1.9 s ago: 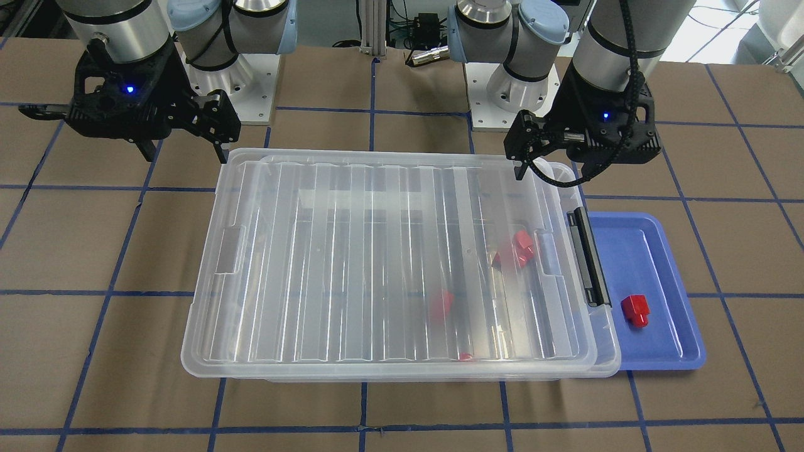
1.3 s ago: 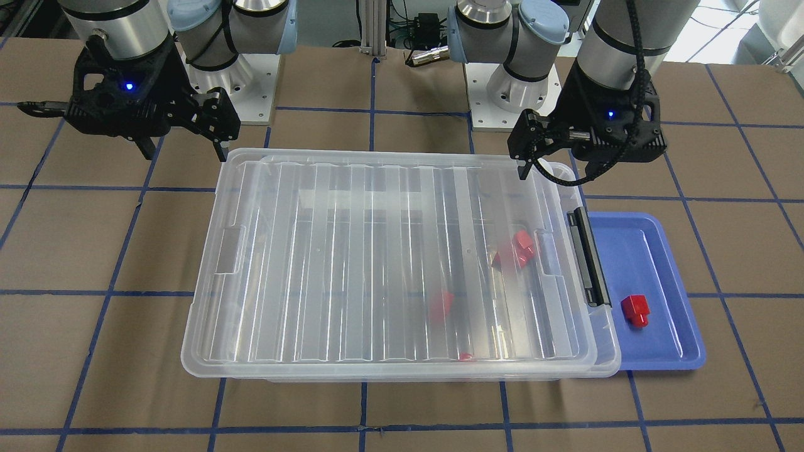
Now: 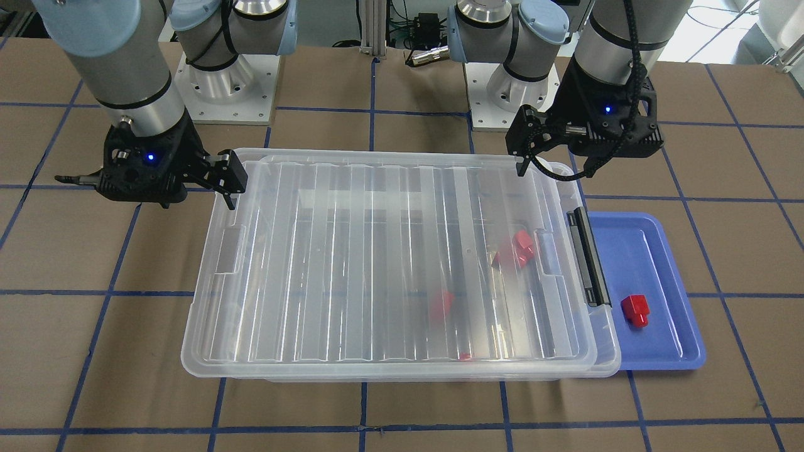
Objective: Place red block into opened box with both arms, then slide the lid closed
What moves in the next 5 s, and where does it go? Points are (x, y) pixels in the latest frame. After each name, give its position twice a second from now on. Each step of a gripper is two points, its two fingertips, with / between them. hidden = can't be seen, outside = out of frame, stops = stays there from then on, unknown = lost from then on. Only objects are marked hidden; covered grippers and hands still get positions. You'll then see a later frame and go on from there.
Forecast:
clear plastic lid: (389, 261) (389, 261) (389, 261) (375, 261) (354, 260) (331, 259) (305, 258) (279, 257) (261, 256) (256, 255) (253, 254)
robot's left gripper: (583, 175)/(521, 173) (584, 176)/(523, 174) (584, 178)/(523, 176) (585, 178)/(523, 176) (584, 178)/(523, 176) (585, 177)/(524, 175) (633, 192)/(574, 193) (702, 230)/(650, 231) (716, 276)/(667, 273) (690, 310)/(645, 306) (664, 309)/(622, 306)
robot's right gripper: (231, 203)/(171, 201) (233, 222)/(177, 219) (224, 233)/(168, 229) (221, 246)/(164, 242) (197, 247)/(139, 240) (157, 241)/(99, 230) (109, 235)/(50, 218) (99, 234)/(41, 216) (95, 233)/(36, 215) (85, 227)/(24, 209) (83, 220)/(21, 203)

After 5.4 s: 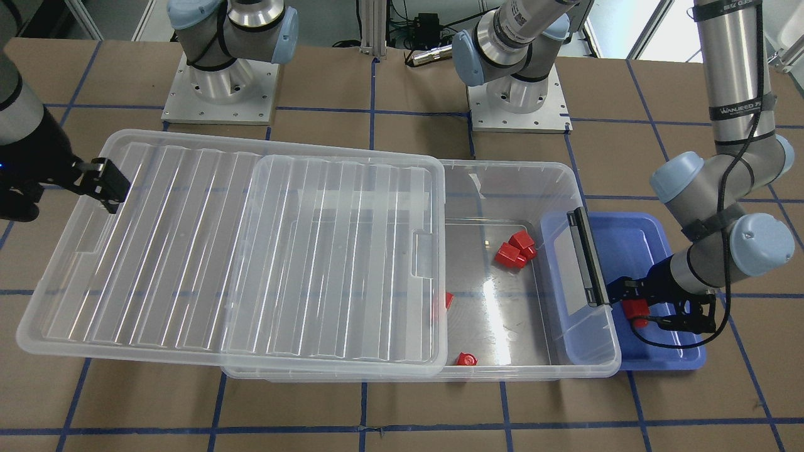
red block: (636, 310) (654, 317) (653, 316) (593, 290) (542, 277) (522, 283) (504, 288) stops
robot's left gripper: (645, 303)/(608, 300) (646, 311)/(630, 310) (668, 313)/(650, 311) (608, 279)/(588, 278) (543, 268)/(525, 267) (521, 281)/(504, 281) (508, 282)/(492, 282) (524, 283)/(487, 283) (561, 255)/(506, 254) (588, 191)/(526, 189) (592, 169)/(528, 167)
robot's right gripper: (112, 208)/(42, 197) (195, 171)/(129, 163) (205, 168)/(141, 160) (204, 166)/(140, 159) (204, 168)/(140, 159) (204, 167)/(140, 159) (183, 171)/(119, 162) (98, 175)/(32, 169) (67, 177)/(5, 174) (74, 183)/(13, 178) (57, 179)/outside

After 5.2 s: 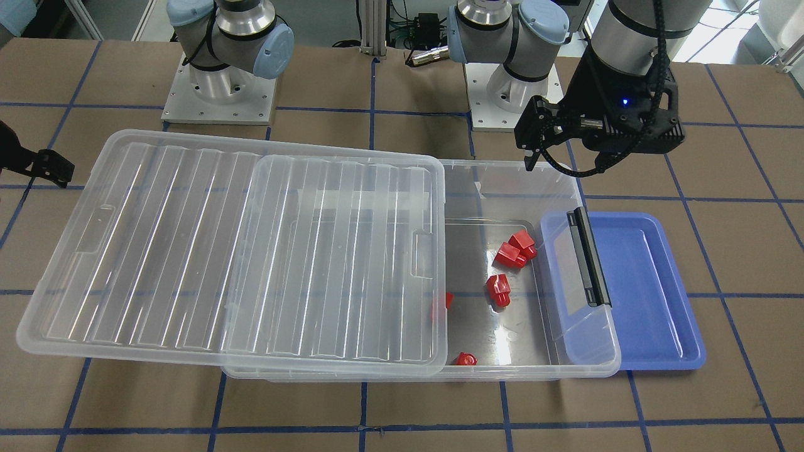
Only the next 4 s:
clear plastic lid: (251, 254) (280, 257) (309, 259) (334, 261) (354, 261) (373, 261) (383, 261) stops
robot's left gripper: (594, 169)/(529, 167) (596, 171)/(531, 169) (591, 165)/(527, 164) (586, 166)/(522, 164) (586, 165)/(521, 164) (586, 164)/(521, 162) (585, 164)/(521, 162) (586, 160)/(521, 158) (585, 156)/(520, 153)
robot's right gripper: (62, 182)/(1, 173) (78, 194)/(19, 187) (116, 213)/(59, 209) (170, 224)/(114, 222) (207, 222)/(150, 221) (198, 214)/(137, 213) (214, 162)/(147, 157) (239, 148)/(171, 142) (246, 147)/(178, 143)

